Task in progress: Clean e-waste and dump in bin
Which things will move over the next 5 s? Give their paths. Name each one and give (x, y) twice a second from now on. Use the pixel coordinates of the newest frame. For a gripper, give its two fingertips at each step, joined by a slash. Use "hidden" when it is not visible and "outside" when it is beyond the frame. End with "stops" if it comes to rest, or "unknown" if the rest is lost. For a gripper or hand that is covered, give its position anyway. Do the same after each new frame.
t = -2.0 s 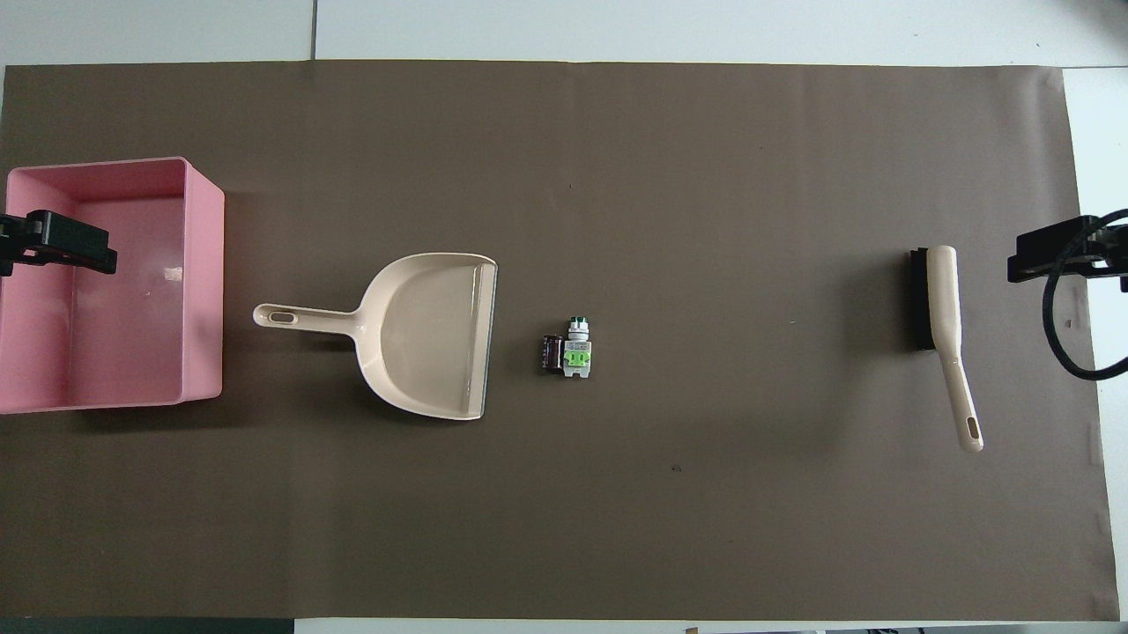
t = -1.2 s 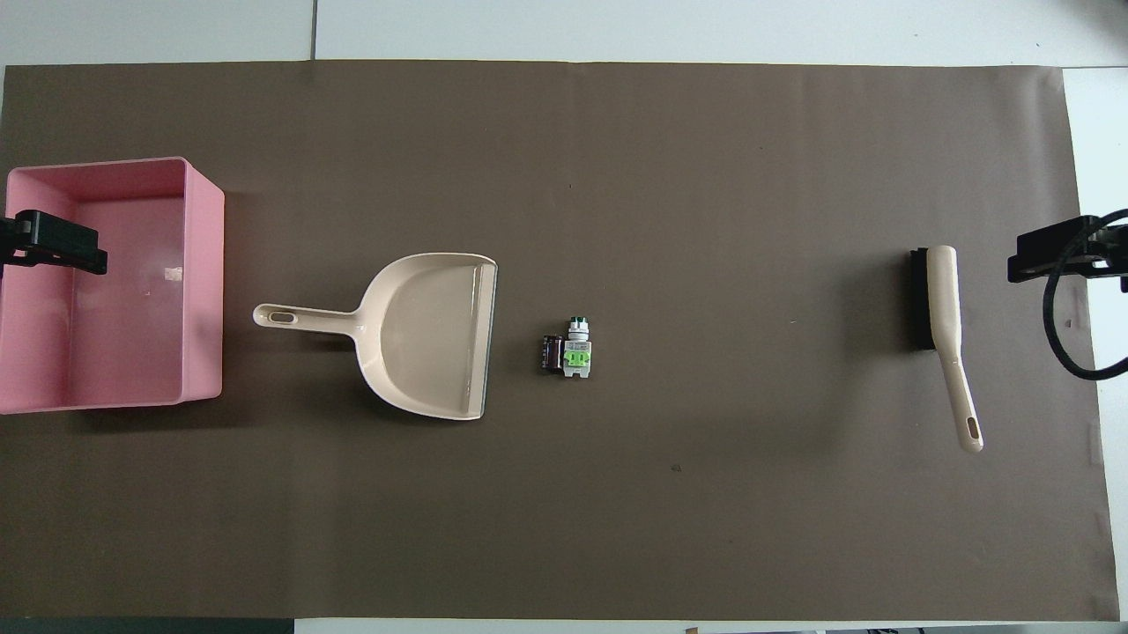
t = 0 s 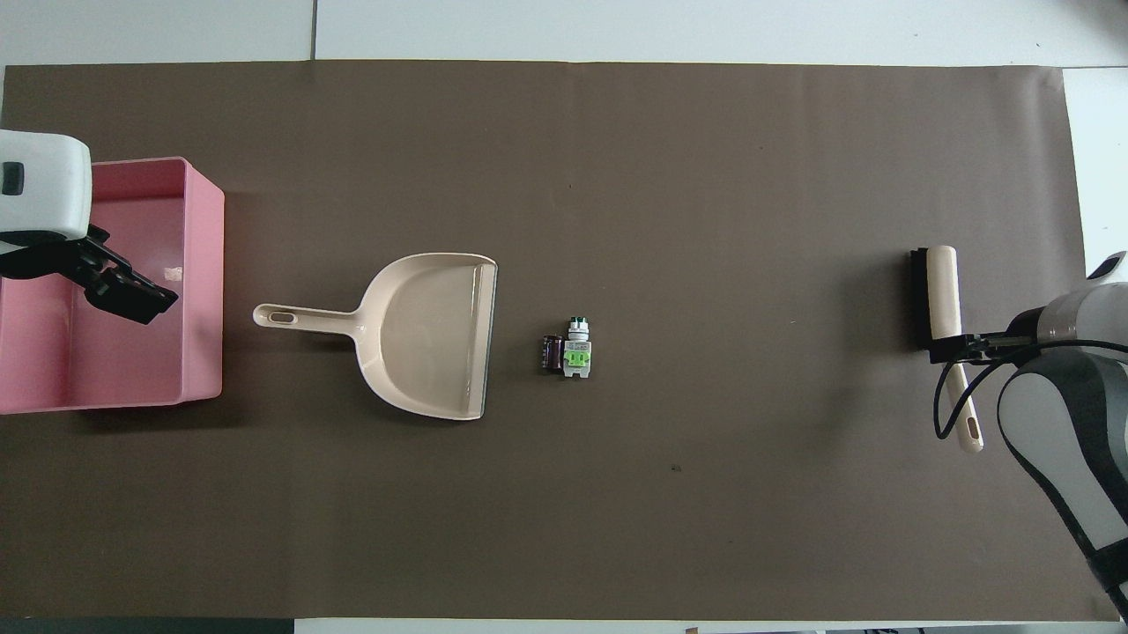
beige dustpan: (412, 333) (412, 333) (412, 333) (412, 333) (412, 333) (412, 333) (409, 328) (405, 317) (426, 338) (434, 340) (437, 340)
beige hand brush with black bristles: (943, 331) (943, 331) (943, 331) (943, 331) (942, 330) (934, 324) (894, 311) (803, 324) (709, 360) (648, 379) (580, 382)
green-capped push-button switch: (576, 349) (576, 349) (576, 349) (576, 349) (576, 349) (576, 349) (576, 349) (576, 349) (576, 349) (576, 349) (552, 352)
black cylindrical capacitor: (552, 352) (552, 352) (552, 352) (552, 352) (552, 352) (552, 352) (552, 352) (552, 352) (552, 352) (552, 352) (529, 350)
robot's left gripper: (157, 296)/(91, 239) (211, 340)/(196, 263) (278, 346)/(269, 278) (324, 347)/(315, 284) (336, 356)/(329, 297) (336, 353)/(330, 303) (336, 341)/(333, 317) (315, 319)/(314, 296) (348, 339)/(350, 317) stops
robot's right gripper: (1008, 351)/(937, 352) (999, 362)/(933, 364) (989, 373)/(926, 375) (971, 381)/(929, 382) (957, 385)/(937, 386) (955, 379)/(937, 379) (916, 363)/(897, 364) (810, 383)/(791, 383) (720, 421)/(700, 422) (668, 435)/(650, 438) (597, 431)/(579, 433)

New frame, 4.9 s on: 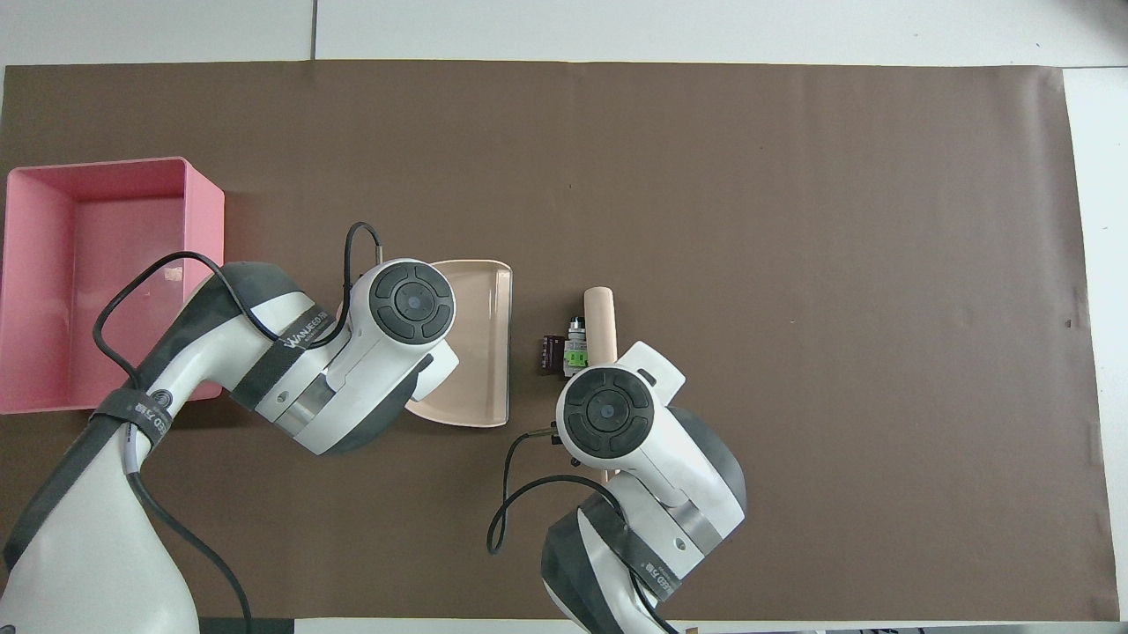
beige dustpan: (437, 340) (437, 340) (434, 334) (430, 328) (409, 318) (297, 292) (127, 282) (40, 276) (35, 283) (22, 293) (30, 286)
beige hand brush with black bristles: (603, 379) (499, 394) (475, 394) (488, 408) (628, 370) (864, 314) (931, 322) (960, 329) (968, 335) (964, 338) (958, 338)
green-capped push-button switch: (576, 349) (464, 364) (447, 362) (440, 356) (420, 346) (314, 327) (141, 322) (47, 315) (71, 309) (146, 286) (164, 280)
black cylindrical capacitor: (552, 352) (447, 339) (437, 326) (419, 316) (387, 304) (274, 281) (97, 276) (27, 270) (131, 287) (177, 321) (173, 315)
robot's left gripper: (354, 343)/(355, 321) (354, 343)/(355, 321) (355, 340)/(355, 318) (350, 332)/(350, 310) (338, 326)/(338, 304) (209, 307)/(207, 282) (10, 300)/(5, 272) outside outside outside outside
robot's right gripper: (617, 429)/(599, 431) (507, 449)/(489, 450) (481, 449)/(463, 450) (496, 464)/(477, 467) (616, 448)/(594, 447) (884, 378)/(862, 377) (968, 382)/(948, 382) (988, 385)/(969, 386) (994, 392)/(974, 393) (989, 394)/(970, 395) (983, 393)/(964, 394)

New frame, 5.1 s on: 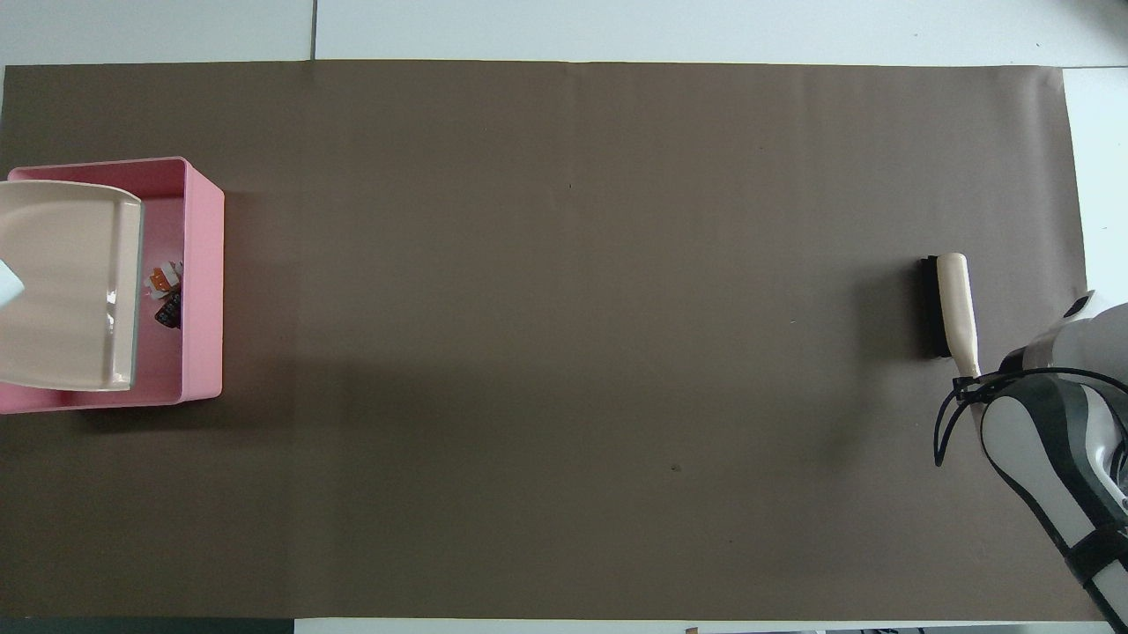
beige dustpan: (34, 284) (234, 312) (326, 321) (389, 329) stops
robot's left gripper: outside (125, 313)/(128, 286) (256, 322)/(258, 299) (304, 326)/(307, 304) (305, 329)/(307, 307) (310, 332)/(310, 310) (302, 340)/(298, 285) (273, 355)/(216, 309) (207, 291)/(126, 289) (96, 257)/outside (76, 277)/outside
robot's right gripper: (982, 393)/(964, 394) (1016, 376)/(948, 382) (1010, 325)/(926, 331) (1078, 298)/(976, 295) (1123, 275)/(1017, 267) outside/(1035, 283) outside/(1030, 287) outside/(1033, 286) (1126, 290)/(1017, 286) stops

